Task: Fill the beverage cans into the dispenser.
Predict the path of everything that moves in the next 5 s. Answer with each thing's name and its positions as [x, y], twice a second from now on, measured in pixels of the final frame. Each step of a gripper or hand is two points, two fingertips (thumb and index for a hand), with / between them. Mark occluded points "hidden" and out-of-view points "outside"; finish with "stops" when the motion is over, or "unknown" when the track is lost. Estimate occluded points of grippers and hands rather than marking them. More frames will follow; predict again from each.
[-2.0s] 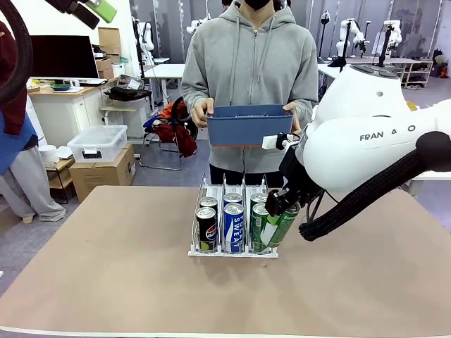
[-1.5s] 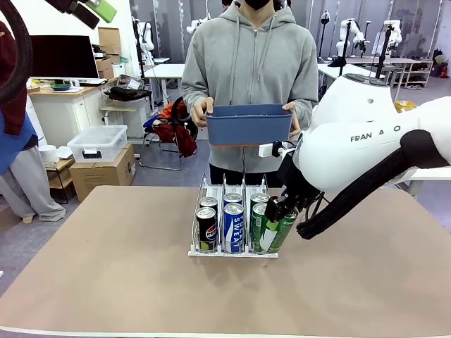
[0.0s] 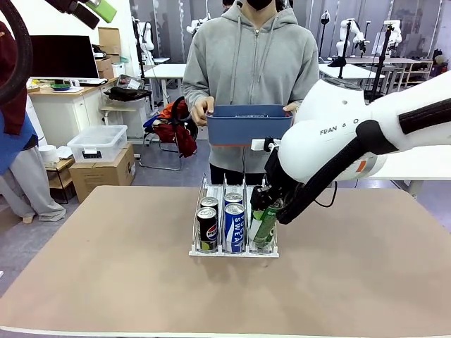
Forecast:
robot's right gripper: [274, 214]/[257, 218] [274, 212]/[258, 215] [276, 216]/[260, 220] [274, 221]/[258, 226] [280, 213]/[256, 220] [284, 203]/[256, 209] [284, 205]/[256, 212] [298, 160]/[277, 169] [325, 105]/[307, 105] [358, 49]/[341, 42] [359, 9]/[339, 1]

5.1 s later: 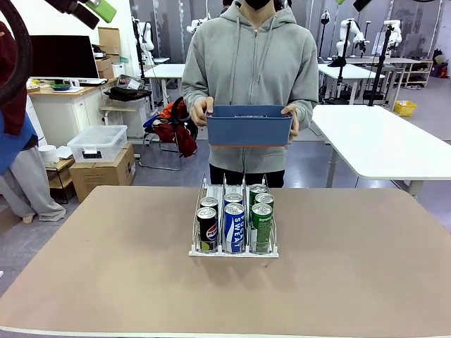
black Pepsi can: hidden hidden hidden [227, 71] [174, 68] [154, 69] [158, 74] [162, 77] stops
blue plastic bin: [249, 126] [248, 124] [248, 122] [247, 120] [242, 120] [243, 121] [246, 123] stops
hand on the left: [209, 112]/[205, 119] [214, 98]/[213, 104] [218, 83]/[220, 88] [223, 69]/[228, 73] [183, 67]/[171, 77] [169, 68]/[149, 83] [173, 71]/[154, 88] [177, 73]/[158, 92] stops
hand on the right: [282, 112]/[291, 130] [282, 110]/[291, 129] [281, 108]/[290, 128] [281, 106]/[290, 127] [275, 106]/[284, 126] [275, 106]/[285, 126] [279, 108]/[288, 129] [281, 110]/[290, 132] stops
robot's left gripper: [111, 17]/[96, 23] [111, 17]/[96, 23] [111, 17]/[96, 23] [111, 17]/[96, 23] [111, 17]/[96, 23] [111, 17]/[96, 23] [111, 17]/[96, 23] [111, 17]/[96, 23] [111, 17]/[96, 23] [126, 32]/[104, 34] [146, 51]/[124, 48]

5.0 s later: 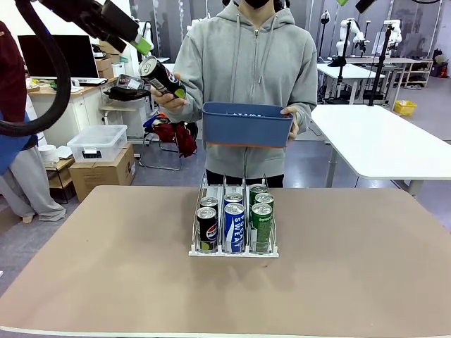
robot's left gripper: [146, 51]/[124, 48] [157, 61]/[135, 57] [160, 61]/[137, 56] [160, 61]/[137, 56] [165, 71]/[143, 65] [166, 74]/[143, 68] [162, 75]/[155, 73] [158, 74]/[158, 74] [160, 76]/[145, 72] stops

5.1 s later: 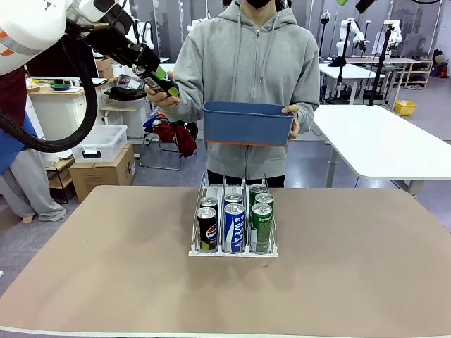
black Pepsi can: [156, 80] [156, 81] [156, 81] [156, 84] [159, 103] [164, 132] [164, 150] [167, 154] [180, 178] [187, 206] [191, 218]
hand on the left: [170, 73]/[153, 92] [175, 63]/[138, 98] [190, 91]/[177, 119] [204, 106]/[204, 131] [211, 106]/[209, 132] [213, 107]/[210, 133] [214, 108]/[212, 134] stops
robot's left gripper: [160, 75]/[146, 72] [160, 75]/[146, 72] [160, 76]/[146, 72] [160, 76]/[146, 72] [164, 94]/[150, 89] [169, 132]/[157, 120] [170, 146]/[158, 133] [170, 151]/[158, 138] [192, 177]/[175, 165] [199, 210]/[186, 196] [199, 219]/[188, 204]

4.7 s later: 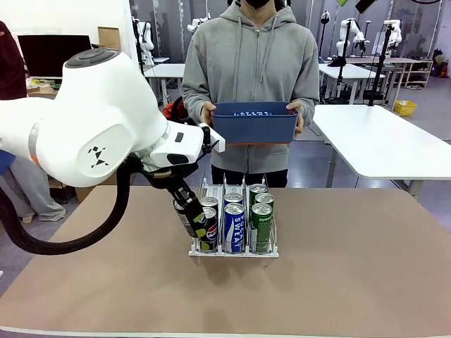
black Pepsi can: [190, 218] [192, 219] [193, 221] [198, 222] [203, 223] [203, 221] [203, 220] [206, 221] [205, 227] stops
black Pepsi can: [206, 230] [206, 230] [206, 230] [207, 226] [208, 223] [208, 219] stops
black Pepsi can: [209, 218] [209, 218] [209, 218] [209, 217] [209, 215] [210, 212] stops
robot's left gripper: [198, 217]/[187, 202] [199, 219]/[188, 204] [201, 222]/[189, 209] [207, 224]/[195, 212] [211, 225]/[198, 216] [211, 219]/[198, 211] [206, 218]/[193, 210] [211, 220]/[199, 213] [210, 227]/[198, 220] [212, 222]/[193, 209] [210, 213]/[189, 198]

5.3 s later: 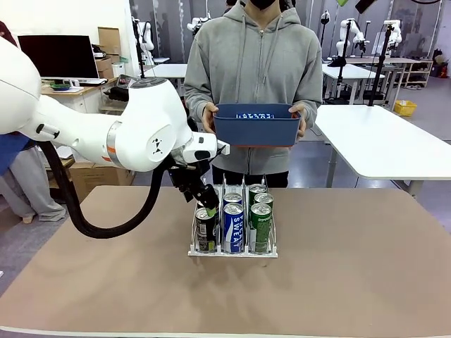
blue Pocari Sweat can: [254, 120] [254, 120] [254, 119] [251, 119] [249, 116] [248, 107] [229, 59] [197, 48] [154, 77] [158, 80] [158, 84]
blue plastic bin: [256, 125] [256, 125] [256, 125] [253, 123] [252, 123] [253, 123] [252, 121] [248, 122] [238, 122] [236, 127] [245, 128]
hand on the left: [217, 110]/[215, 135] [216, 109]/[214, 134] [216, 108]/[214, 134] [233, 110]/[227, 124] [245, 110]/[239, 115] [243, 101]/[249, 113] [223, 66]/[231, 65] [198, 60]/[196, 57] [170, 75]/[149, 92] [174, 78]/[154, 95] [174, 82]/[154, 99]
hand on the right: [290, 111]/[299, 132] [289, 110]/[298, 131] [289, 110]/[298, 131] [286, 109]/[295, 130] [284, 108]/[294, 129] [285, 108]/[295, 129] [286, 109]/[294, 130] [281, 109]/[290, 130] [272, 108]/[280, 130] [269, 117]/[278, 137] [278, 115]/[288, 137]
robot's left gripper: [211, 214]/[190, 200] [214, 213]/[196, 199] [176, 171]/[166, 160] [151, 108]/[143, 98] [140, 68]/[128, 60] [145, 77]/[133, 69] [143, 43]/[126, 40] [137, 25]/[119, 22] stops

